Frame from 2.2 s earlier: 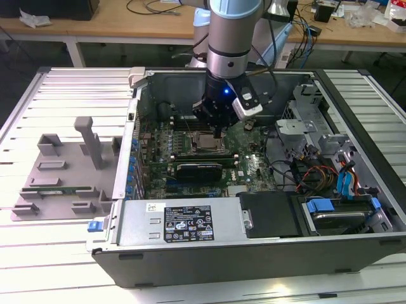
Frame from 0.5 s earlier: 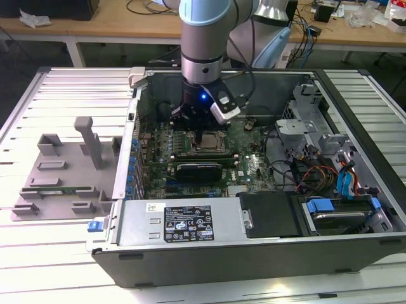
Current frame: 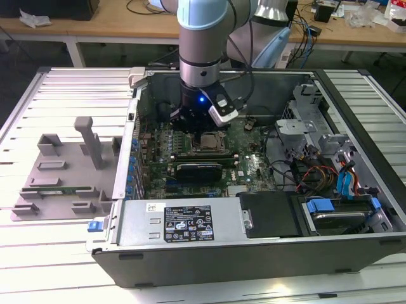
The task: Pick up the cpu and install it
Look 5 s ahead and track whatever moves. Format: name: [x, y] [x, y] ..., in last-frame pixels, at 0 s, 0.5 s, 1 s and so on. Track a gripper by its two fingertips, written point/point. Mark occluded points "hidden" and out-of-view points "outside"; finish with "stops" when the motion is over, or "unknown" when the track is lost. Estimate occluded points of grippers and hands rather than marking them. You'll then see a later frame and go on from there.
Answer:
gripper: [198, 143]/[198, 143] [198, 143]/[198, 143] [198, 142]/[198, 142] [199, 140]/[199, 140] [207, 139]/[206, 139] [207, 136]/[207, 136] [208, 133]/[208, 133] stops

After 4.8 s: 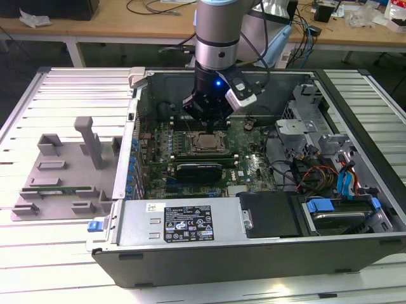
thin metal socket lever: [187, 124] [187, 124] [187, 124] [187, 124] [187, 124] [187, 124] [187, 124] [187, 124] [188, 124] [195, 124] [202, 125]
gripper: [210, 133]/[209, 133] [210, 132]/[209, 132] [210, 130]/[210, 130] [210, 127]/[209, 127] [199, 127]/[198, 127] [184, 126]/[184, 126] [180, 124]/[180, 124] [179, 118]/[178, 118] [178, 117]/[178, 117] [188, 117]/[188, 117] [196, 118]/[196, 118]

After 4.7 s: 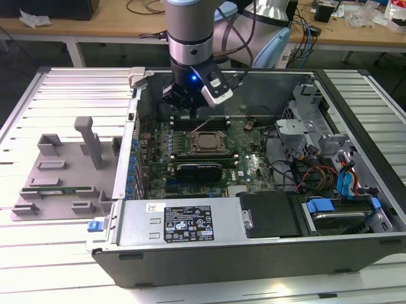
gripper: [193, 118]/[192, 118] [196, 118]/[196, 118] [199, 123]/[199, 123] [201, 125]/[201, 125] [204, 125]/[203, 125] [205, 126]/[205, 126] [205, 126]/[205, 126] stops

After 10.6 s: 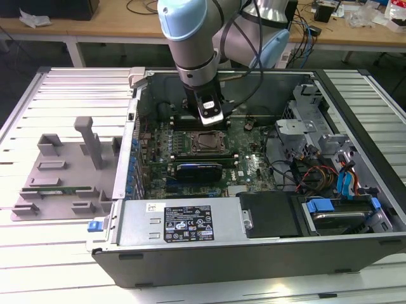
gripper: [213, 129]/[213, 129] [214, 128]/[214, 128] [214, 136]/[214, 136] [212, 140]/[212, 140] [210, 137]/[210, 137] [211, 136]/[211, 136] [210, 135]/[210, 135] [208, 138]/[208, 138] [209, 134]/[209, 134] stops

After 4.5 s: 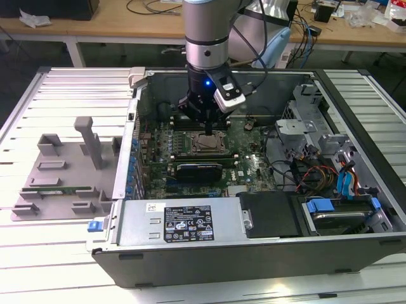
gripper: [209, 135]/[209, 135] [209, 134]/[209, 134] [209, 134]/[209, 134] [209, 134]/[209, 134] [210, 137]/[210, 137] [211, 142]/[211, 143] [211, 145]/[210, 145] [208, 147]/[208, 148] [207, 149]/[207, 149] [205, 150]/[205, 150] [203, 150]/[203, 150]

